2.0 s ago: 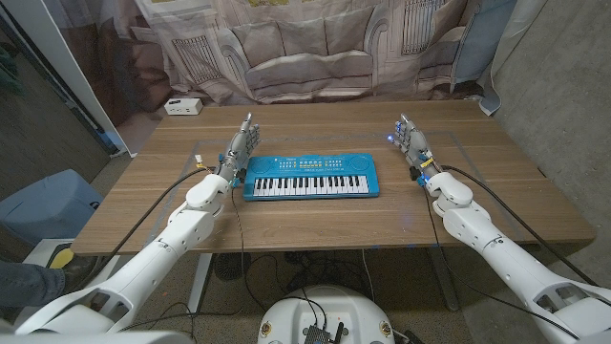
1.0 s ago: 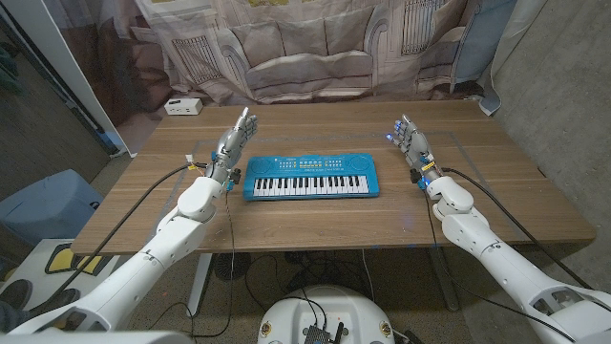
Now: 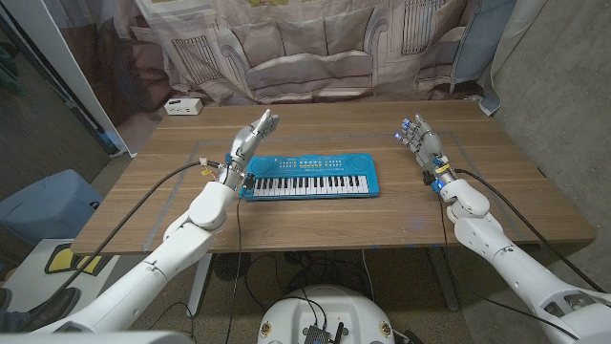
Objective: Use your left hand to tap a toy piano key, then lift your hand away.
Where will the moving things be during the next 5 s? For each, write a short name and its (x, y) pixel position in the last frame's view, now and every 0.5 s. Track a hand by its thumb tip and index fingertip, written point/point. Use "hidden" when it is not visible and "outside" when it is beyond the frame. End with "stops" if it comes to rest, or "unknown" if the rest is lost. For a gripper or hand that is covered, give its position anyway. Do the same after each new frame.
left robot hand: (269, 110)/(277, 117) (263, 111)/(275, 115) (263, 114)/(272, 114) (269, 119)/(276, 116) (269, 127)/(276, 119) (276, 138)/(282, 127) (284, 149)/(287, 135) (293, 158)/(289, 142) (301, 164)/(292, 149) (308, 167)/(295, 155) (316, 168)/(297, 156)
right robot hand: (417, 116)/(406, 120) (418, 114)/(407, 118) (416, 114)/(406, 119) (414, 115)/(404, 119) (410, 115)/(401, 119) (405, 117)/(398, 121) stops

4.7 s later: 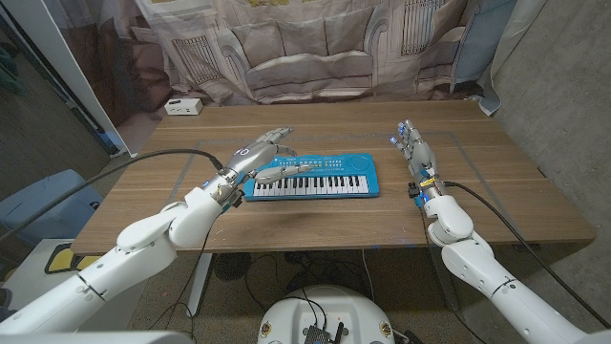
left robot hand: (314, 166)/(296, 155) (317, 170)/(298, 157) (320, 174)/(300, 161) (324, 180)/(303, 167) (328, 185)/(307, 173) (329, 189)/(308, 177) (330, 193)/(309, 181) (331, 196)/(310, 183) (333, 198)/(312, 186) stops
right robot hand: (408, 120)/(401, 124) (408, 119)/(400, 123) (408, 118)/(400, 122) (411, 118)/(402, 123) (416, 119)/(406, 123) (417, 120)/(408, 125) (419, 121)/(409, 126) (420, 122)/(412, 127) (423, 123)/(415, 127) stops

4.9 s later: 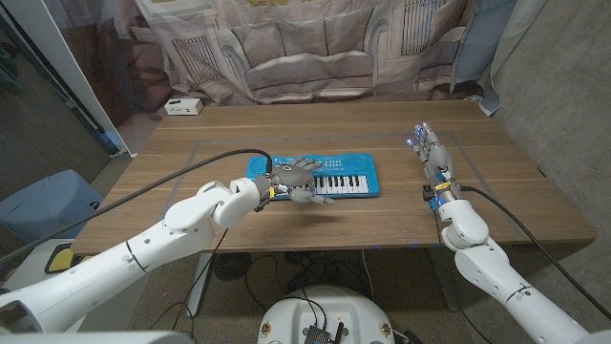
left robot hand: (333, 201)/(314, 189) (334, 202)/(315, 190) (334, 203)/(315, 192) (334, 203)/(315, 192) (334, 203)/(315, 192) (333, 203)/(315, 192) (333, 204)/(314, 192) (332, 202)/(314, 191) (333, 199)/(315, 187) (333, 196)/(318, 180) (334, 194)/(324, 169)

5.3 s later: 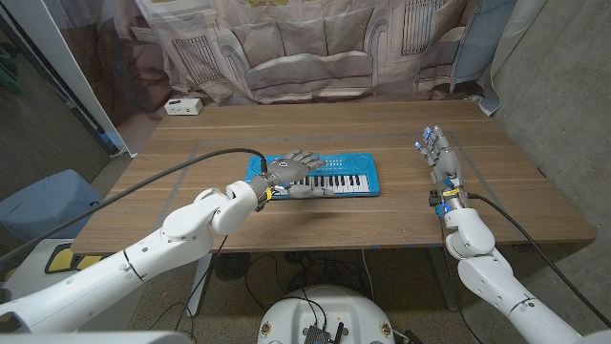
left robot hand: (334, 193)/(326, 162) (332, 185)/(321, 154) (331, 175)/(318, 145) (329, 162)/(313, 136) (324, 150)/(306, 128) (318, 138)/(300, 120) (313, 128)/(297, 116) (305, 120)/(294, 114) (294, 113)/(288, 112) (282, 108)/(281, 110) (270, 104)/(275, 108)
right robot hand: (437, 127)/(427, 130) (437, 126)/(427, 129) (436, 125)/(426, 128) (436, 124)/(424, 127) (435, 123)/(423, 125) (436, 121)/(421, 124) (436, 117)/(420, 121) (436, 114)/(420, 119) (435, 112)/(419, 118) (432, 111)/(417, 116) (429, 111)/(415, 115)

